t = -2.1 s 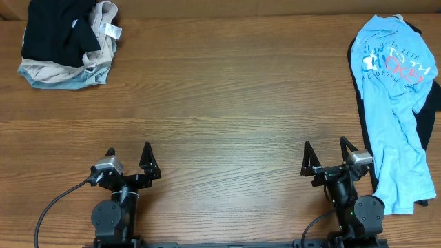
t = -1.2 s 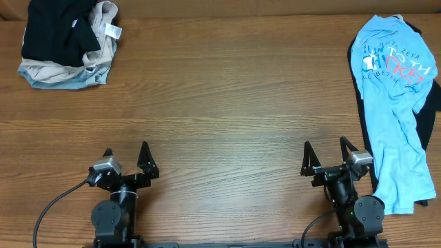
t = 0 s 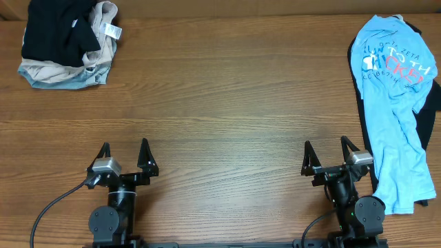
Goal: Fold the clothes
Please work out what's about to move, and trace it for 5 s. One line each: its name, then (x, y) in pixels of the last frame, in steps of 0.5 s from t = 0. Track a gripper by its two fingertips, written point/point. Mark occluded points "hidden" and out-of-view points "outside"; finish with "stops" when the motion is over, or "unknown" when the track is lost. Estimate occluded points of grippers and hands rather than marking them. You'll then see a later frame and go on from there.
robot's left gripper: (109, 144)/(144, 139) (102, 139)/(141, 136) (103, 103)/(145, 104) (109, 83)/(149, 85) (116, 86)/(153, 87) (118, 85)/(154, 86) (118, 85)/(154, 86) (118, 83)/(154, 84) stops
robot's right gripper: (307, 142)/(342, 137) (319, 136)/(358, 132) (329, 109)/(372, 107) (310, 83)/(349, 84) (337, 86)/(370, 100) (378, 110)/(399, 128) (378, 119)/(391, 130) (384, 126)/(386, 128) (386, 113)/(397, 123) (381, 126)/(385, 130) (382, 125)/(386, 129)

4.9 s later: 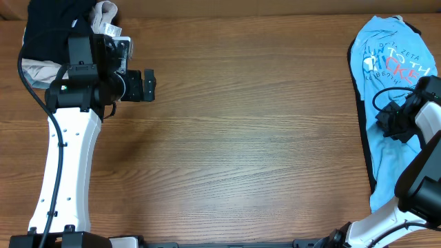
light blue printed T-shirt: (394, 108) (394, 108) (368, 110) (333, 115) (267, 133) (254, 136) (254, 136) (253, 133) (239, 115) (232, 107) (232, 107)
robot's left gripper: (118, 81)/(154, 82) (118, 80)/(154, 81) (118, 78)/(154, 79) (99, 77)/(136, 74) (89, 79)/(126, 75) (181, 91)/(209, 102) (206, 144)/(227, 155) (179, 149)/(209, 156) (152, 107)/(182, 110) (191, 102)/(220, 114) (225, 133)/(243, 148)
robot's right gripper: (381, 125)/(386, 130) (387, 124)/(387, 124) (385, 106)/(386, 106) (256, 122)/(258, 122) (240, 139)/(255, 138) (327, 106)/(348, 116) (329, 116)/(348, 126) stops

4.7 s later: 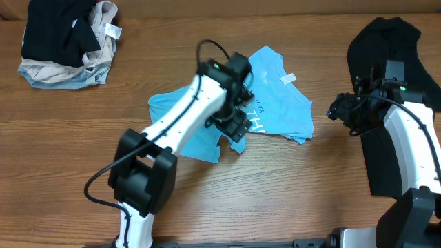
light blue printed T-shirt: (232, 107) (232, 107) (232, 107) (232, 107) (232, 108) (231, 110) (231, 110) (236, 107) (226, 117) (236, 118) (247, 118)
robot's left gripper: (214, 120)/(239, 137) (223, 141)/(240, 157) (234, 138)/(247, 152) (228, 144)/(228, 144) (228, 71)/(228, 71) (204, 55)/(204, 55) (194, 51)/(194, 51) (156, 34)/(156, 34) (102, 34)/(102, 34) (162, 41)/(163, 41) (177, 54)/(177, 54)
robot's right gripper: (328, 114)/(347, 124) (328, 112)/(347, 122) (328, 111)/(348, 120) (328, 109)/(348, 119) (325, 111)/(343, 120) (299, 122)/(314, 127) (300, 132)/(303, 133) (331, 116)/(331, 116) (359, 128)/(359, 128) (344, 107)/(344, 107) (319, 109)/(332, 116)

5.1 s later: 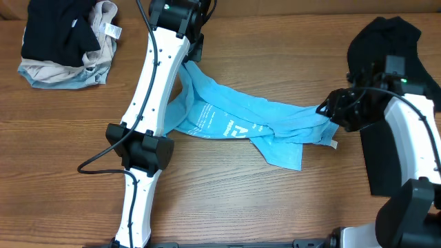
light blue printed T-shirt: (247, 118) (247, 118) (247, 118) (247, 118) (245, 118) (236, 112) (225, 97) (213, 106) (211, 108) stops
robot's left gripper: (176, 54)/(176, 54) (173, 53)/(173, 53) (174, 51)/(174, 51) (174, 51)/(174, 51) (174, 50)/(174, 51) (151, 37)/(151, 37) (109, 20)/(109, 20) (117, 21)/(117, 21) (127, 22)/(127, 22) (133, 27)/(134, 27) (133, 27)/(134, 27)
robot's right gripper: (316, 113)/(329, 120) (299, 137)/(312, 145) (298, 140)/(308, 146) (300, 136)/(309, 141) (306, 142)/(306, 142) (332, 110)/(332, 110) (351, 105)/(351, 105) (351, 106)/(351, 106) (281, 98)/(296, 101) (269, 108)/(286, 112) (275, 108)/(290, 112)

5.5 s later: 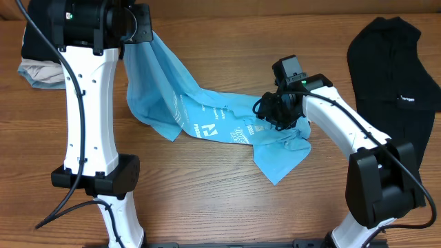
light blue printed T-shirt: (212, 110) (212, 110) (212, 110) (216, 105) (212, 111) (210, 144) (231, 135) (238, 107) (233, 110) (234, 120) (235, 122)
robot's left gripper: (133, 28)/(134, 28) (133, 29)/(134, 29) (133, 29)/(134, 29) (127, 23)/(127, 23) (18, 30)/(18, 30) outside (2, 29)/(2, 29) outside (126, 24)/(126, 24) (116, 54)/(116, 54) (126, 78)/(135, 78)
robot's right gripper: (258, 116)/(272, 122) (260, 118)/(271, 124) (267, 115)/(268, 116) (311, 77)/(311, 77) (436, 51)/(436, 51) outside outside (378, 6)/(378, 6) (340, 34)/(340, 34) (327, 81)/(327, 81) (315, 109)/(316, 109)

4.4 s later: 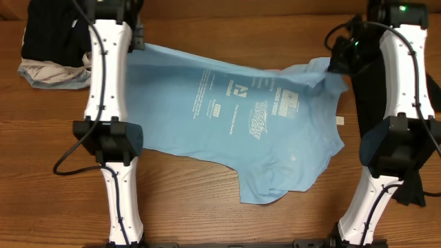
robot's left gripper: (120, 48)/(120, 48) (123, 73)/(128, 73) (123, 84)/(156, 85) (117, 42)/(153, 38) (118, 43)/(154, 39) (118, 43)/(154, 38) (118, 43)/(154, 38) (116, 40)/(152, 36) (95, 30)/(137, 25) (62, 57)/(114, 48) (76, 127)/(115, 110)
robot's right gripper: (329, 73)/(329, 73) (319, 104)/(319, 104) (308, 98)/(318, 102) (311, 57)/(324, 62) (315, 59)/(329, 64) (320, 62)/(326, 64) (327, 71)/(327, 71) (339, 78)/(349, 84) (369, 39)/(390, 48) (370, 120)/(401, 130) (327, 159)/(356, 176)

